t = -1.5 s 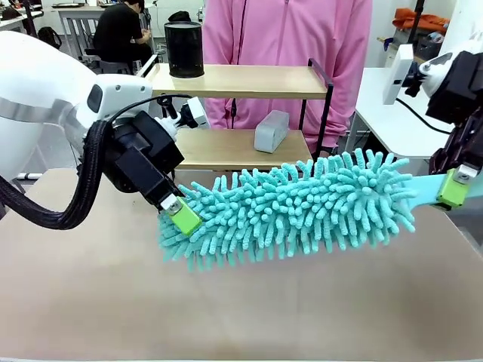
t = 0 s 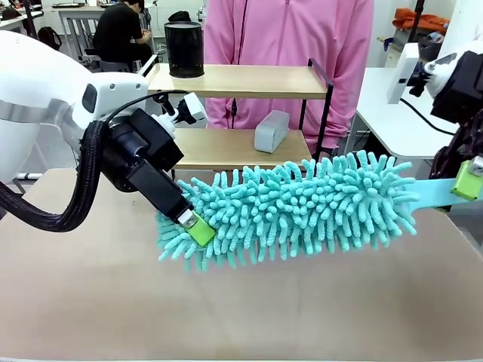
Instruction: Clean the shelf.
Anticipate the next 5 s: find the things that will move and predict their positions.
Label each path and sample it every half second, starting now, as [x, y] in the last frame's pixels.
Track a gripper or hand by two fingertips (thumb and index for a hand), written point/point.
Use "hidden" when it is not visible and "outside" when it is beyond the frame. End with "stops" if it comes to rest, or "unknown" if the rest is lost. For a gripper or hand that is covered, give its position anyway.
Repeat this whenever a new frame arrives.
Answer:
turquoise microfiber duster: [315, 208] [300, 197] [222, 126] [72, 31] [21, 46] [43, 99] [49, 116] [48, 110] [51, 108] [65, 73] [101, 37]
human hand: outside outside outside outside outside [140, 128]/[149, 143] [122, 112]/[130, 126] [91, 84]/[97, 97] [92, 83]/[99, 95] [106, 78]/[111, 87] [135, 77]/[139, 84]
robot's left gripper: [211, 241]/[214, 243] [199, 238]/[203, 240] [124, 180]/[132, 183] [10, 62]/[21, 67] outside [29, 124]/[30, 128] [29, 123]/[30, 129] [29, 123]/[30, 129] [21, 109]/[25, 143] [18, 104]/[26, 141] [64, 121]/[74, 163]
robot's right gripper: [441, 209]/[459, 198] [426, 166]/[457, 129] outside [476, 131]/outside [477, 129]/outside [478, 129]/outside [478, 128]/outside [478, 128]/outside [478, 128]/outside [478, 128]/outside [429, 172]/[439, 129]

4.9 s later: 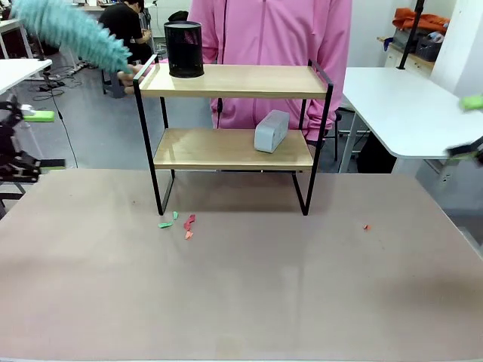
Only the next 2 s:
turquoise microfiber duster: [79, 38] [174, 37] [207, 41] stops
human hand: [119, 73]/[122, 79] [190, 90]/[198, 98] [224, 94]/[234, 103] stops
robot's left gripper: [52, 119]/[63, 161] [94, 139]/[99, 178] [90, 135]/[96, 174] stops
robot's right gripper: [452, 151]/[464, 105] [372, 192]/[387, 151] [378, 196]/[392, 155] stops

